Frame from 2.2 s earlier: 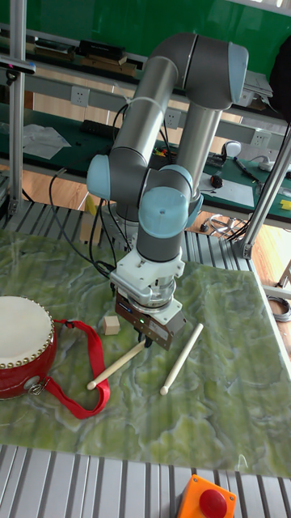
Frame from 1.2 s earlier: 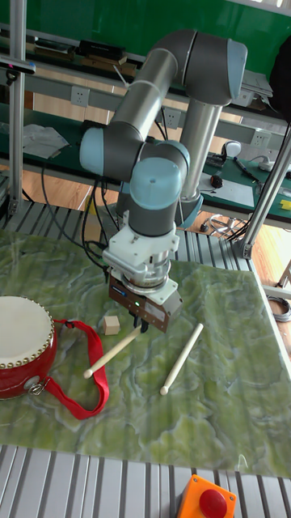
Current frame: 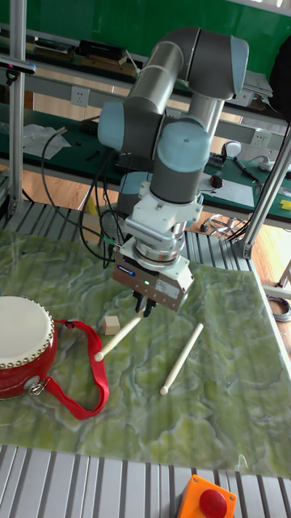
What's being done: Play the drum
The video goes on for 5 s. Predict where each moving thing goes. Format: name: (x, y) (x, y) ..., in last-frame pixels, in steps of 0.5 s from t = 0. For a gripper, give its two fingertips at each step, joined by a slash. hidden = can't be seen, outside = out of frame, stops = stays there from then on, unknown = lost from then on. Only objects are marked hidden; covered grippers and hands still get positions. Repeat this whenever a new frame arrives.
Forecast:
wooden drumstick: (123, 332) (139, 335) (155, 339) (162, 340) (168, 342) (144, 341) (113, 339) (79, 329) (44, 317) (54, 313) (65, 310)
black two-finger gripper: (138, 312)/(146, 317) (144, 314)/(153, 317) (150, 316)/(159, 317) (151, 317)/(161, 317) (152, 318)/(161, 317) (132, 316)/(142, 317) (107, 314)/(118, 316) (82, 305)/(93, 307) (58, 293)/(67, 297) (68, 291)/(78, 295) (78, 289)/(88, 293)

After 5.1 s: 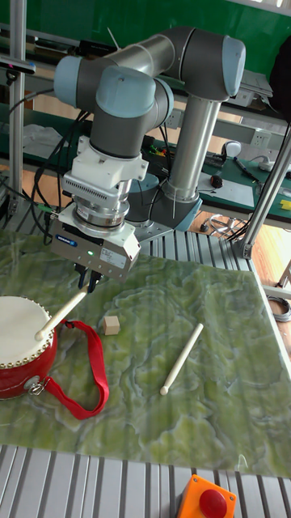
wooden drumstick: (67, 309) (67, 308) (68, 309) (69, 313) (70, 316) (59, 316) (35, 315) (32, 324) (33, 331) (34, 338) (35, 336)
black two-finger gripper: (80, 288)/(90, 292) (80, 287)/(90, 291) (80, 288)/(90, 292) (80, 290)/(90, 294) (80, 293)/(90, 296) (69, 293)/(79, 297) (48, 293)/(58, 297) (45, 301)/(56, 305) (47, 307)/(57, 310) (48, 312)/(59, 316) (49, 310)/(60, 313)

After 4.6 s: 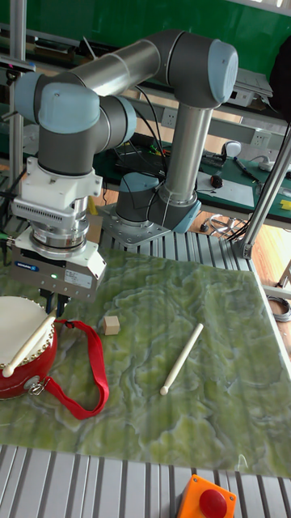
wooden drumstick: (34, 339) (36, 335) (37, 331) (38, 329) (37, 330) (35, 332) (33, 334) (32, 332) (35, 319) (45, 285) (47, 279)
black two-finger gripper: (49, 313)/(59, 317) (49, 309)/(60, 313) (50, 305)/(60, 308) (50, 303)/(60, 306) (50, 303)/(60, 306) (49, 305)/(59, 308) (47, 307)/(57, 311) (47, 305)/(57, 308) (49, 292)/(60, 295) (57, 261)/(68, 264) (60, 253)/(70, 256)

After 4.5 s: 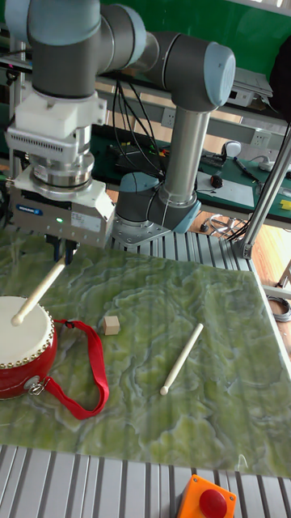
wooden drumstick: (45, 285) (47, 279) (49, 274) (45, 275) (29, 286) (35, 285) (51, 277) (48, 275) (45, 273) (30, 276) (33, 279)
black two-finger gripper: (57, 261)/(68, 264) (60, 253)/(70, 256) (63, 244)/(73, 248) (59, 244)/(68, 247) (42, 255)/(52, 258) (47, 253)/(57, 256) (62, 244)/(71, 247) (58, 241)/(68, 244) (55, 238)/(64, 241) (41, 243)/(50, 245) (44, 246)/(53, 248)

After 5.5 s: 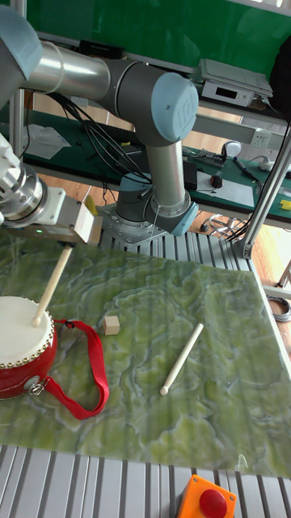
wooden drumstick: (54, 280) (49, 277) (44, 272) (39, 270) (34, 274) (22, 287) (13, 293) (8, 291) (6, 288) (14, 280) (21, 272)
black two-finger gripper: (64, 245)/(73, 248) (58, 242)/(68, 244) (52, 238)/(61, 240) (46, 236)/(56, 238) (41, 239)/(51, 241) (31, 253)/(41, 256) (22, 261)/(32, 263) (15, 259)/(26, 261) (13, 256)/(23, 259) (20, 248)/(30, 250) (27, 239)/(37, 241)

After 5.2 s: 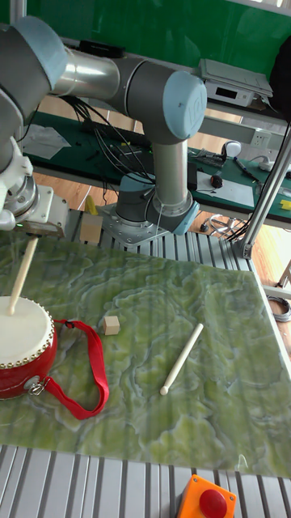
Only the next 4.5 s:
wooden drumstick: (25, 269) (11, 270) (9, 270) (26, 268) (44, 266) (40, 266) (33, 269) (12, 285) (16, 293) (25, 298)
black two-finger gripper: (30, 236)/(40, 238) (17, 237)/(27, 239) (16, 237)/(26, 239) (31, 234)/(41, 236) (46, 232)/(56, 233) (44, 231)/(54, 233) (39, 234)/(49, 236) (18, 250)/(29, 253) (22, 260)/(32, 261) (29, 266)/(40, 267)

